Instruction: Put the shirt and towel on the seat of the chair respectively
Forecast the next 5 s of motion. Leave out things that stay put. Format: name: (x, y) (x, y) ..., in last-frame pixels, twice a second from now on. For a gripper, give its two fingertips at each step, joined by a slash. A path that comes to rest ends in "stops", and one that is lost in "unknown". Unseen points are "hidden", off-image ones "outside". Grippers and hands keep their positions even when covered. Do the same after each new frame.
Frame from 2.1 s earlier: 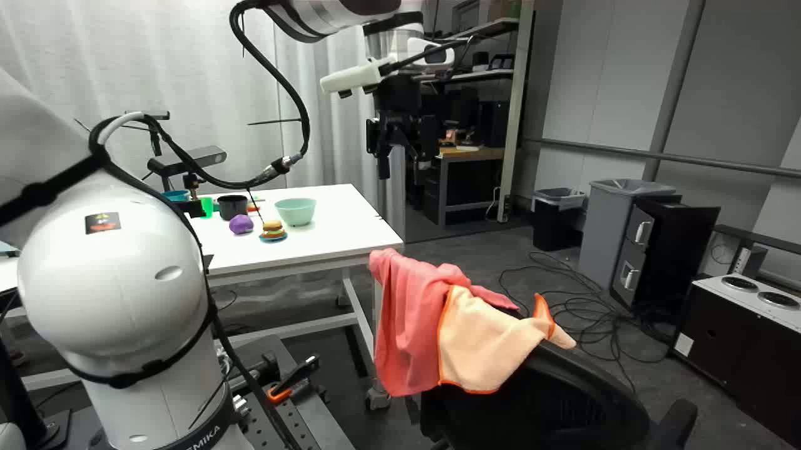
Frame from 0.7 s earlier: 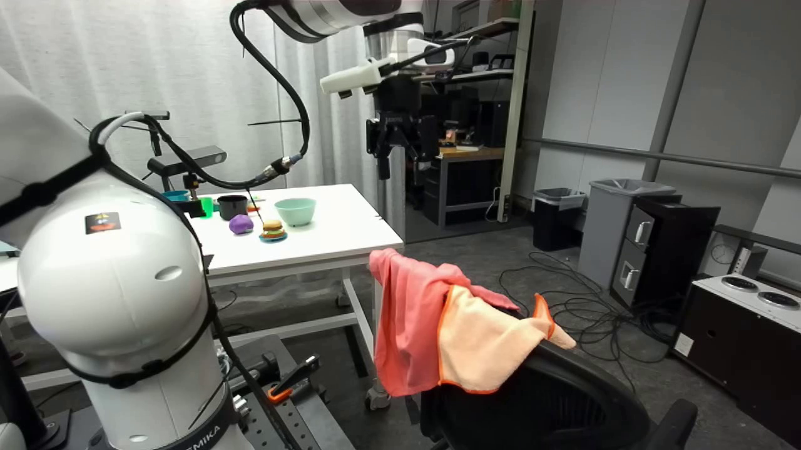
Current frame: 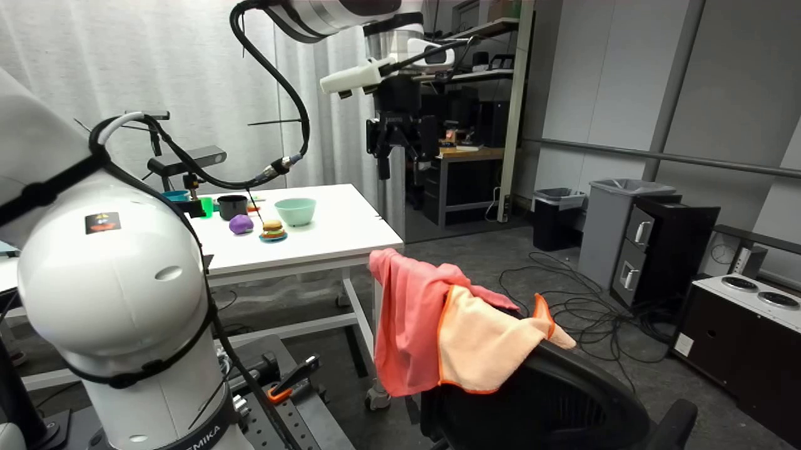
coral red shirt: (423, 315) (423, 315) (423, 315) (423, 315) (423, 315) (423, 315) (423, 315) (423, 315) (423, 315) (425, 309) (436, 280)
gripper: (421, 183)/(387, 179) (421, 183)/(387, 179) (421, 183)/(387, 179) (421, 184)/(388, 179) (433, 197)/(399, 192) (444, 227)/(411, 218) (455, 254)/(420, 244) (470, 272)/(431, 264) (460, 282)/(427, 274) (447, 282)/(438, 280) (461, 250)/(459, 250)

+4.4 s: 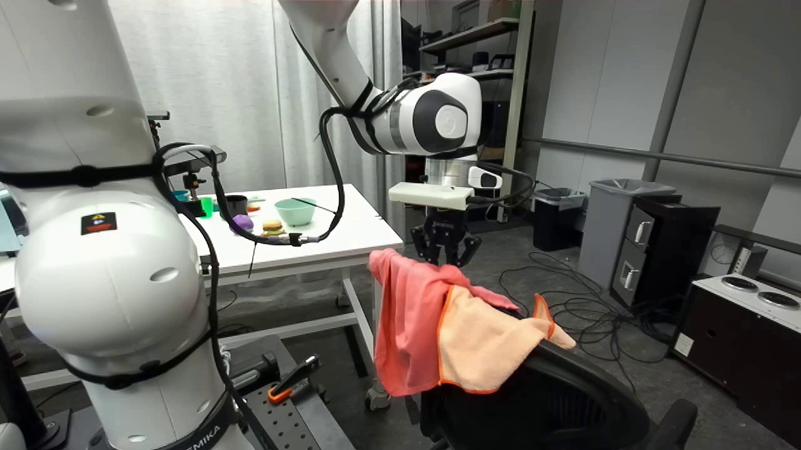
coral red shirt: (423, 315) (434, 286) (445, 256) (492, 230) (545, 205) (597, 179) (594, 396) (593, 427) stops
gripper: (449, 284)/(434, 280) (455, 262)/(453, 261) (491, 189)/(489, 189) (536, 127)/(534, 127) (593, 83)/(592, 82) (646, 50)/(643, 50) (631, 101)/(609, 96) (569, 136)/(541, 124) (574, 153)/(537, 145) (569, 223)/(526, 212) (569, 267)/(520, 259)

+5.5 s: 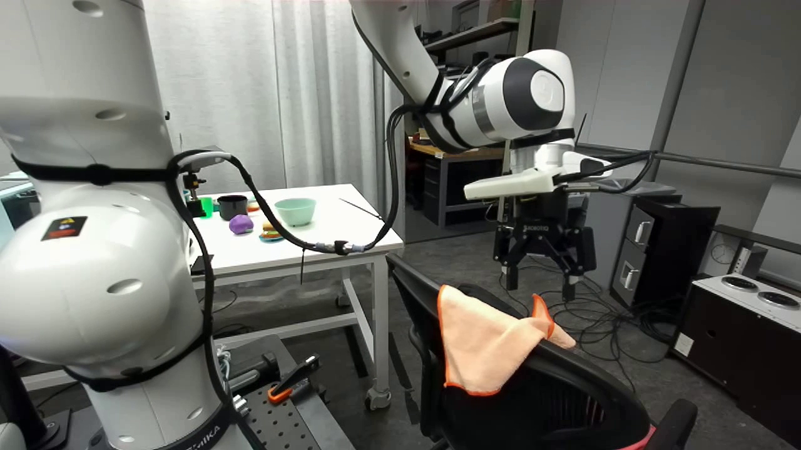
peach towel with orange trim: (492, 339) (492, 339) (492, 338) (496, 335) (529, 285) hidden hidden hidden hidden hidden hidden
gripper: (568, 299)/(516, 290) (562, 323)/(509, 310) (557, 343)/(517, 331) (548, 333)/(541, 331) (561, 244)/(560, 244) (584, 177)/(583, 177) (600, 185)/(588, 181) (604, 196)/(573, 187) (577, 195)/(539, 187) (558, 178)/(519, 172) (548, 173)/(509, 168)

